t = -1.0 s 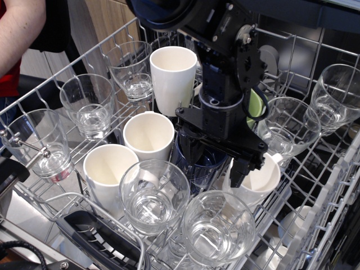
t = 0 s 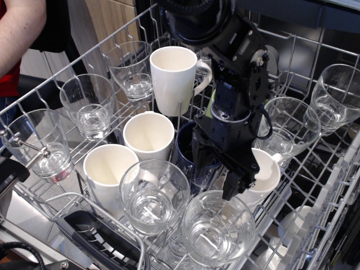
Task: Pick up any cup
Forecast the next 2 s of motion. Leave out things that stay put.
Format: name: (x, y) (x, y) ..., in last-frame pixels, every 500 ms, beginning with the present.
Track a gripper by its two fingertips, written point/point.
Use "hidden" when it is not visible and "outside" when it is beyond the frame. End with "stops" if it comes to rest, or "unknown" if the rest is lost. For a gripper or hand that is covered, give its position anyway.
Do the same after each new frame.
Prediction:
black robot gripper: (198, 170)/(226, 200) (200, 183)/(224, 214) (203, 196)/(227, 228) (201, 196)/(217, 221) (198, 197)/(207, 213)

